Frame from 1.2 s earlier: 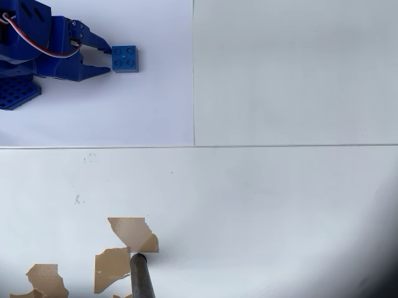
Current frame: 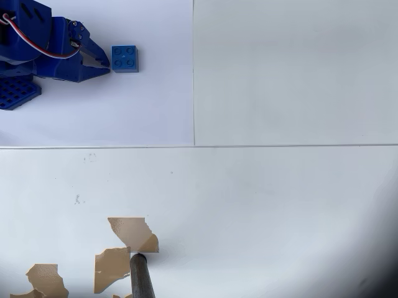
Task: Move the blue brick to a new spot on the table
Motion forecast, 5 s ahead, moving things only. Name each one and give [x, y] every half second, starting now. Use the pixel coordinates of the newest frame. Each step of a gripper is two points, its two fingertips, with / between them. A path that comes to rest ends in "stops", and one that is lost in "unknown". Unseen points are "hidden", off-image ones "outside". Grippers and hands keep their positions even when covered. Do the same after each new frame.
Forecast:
blue brick: [125, 59] [125, 59] [125, 59] [125, 59] [125, 59] [125, 59] [125, 81] [124, 108] [82, 179] [51, 200] [60, 186]
gripper: [109, 69]/[109, 69] [109, 69]/[109, 69] [108, 71]/[108, 70] [94, 62]/[95, 59] [122, 73]/[122, 47] [124, 68]/[125, 43] [123, 72]/[124, 56] [117, 103]/[123, 87] [72, 185]/[86, 175] [37, 203]/[51, 196] [55, 184]/[68, 176]

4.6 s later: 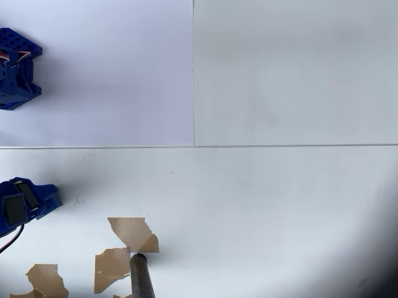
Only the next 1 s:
blue brick: [45, 202] [64, 183] [64, 183]
gripper: [38, 201]/[52, 194] [57, 183]/[71, 174] [62, 171]/[81, 154]

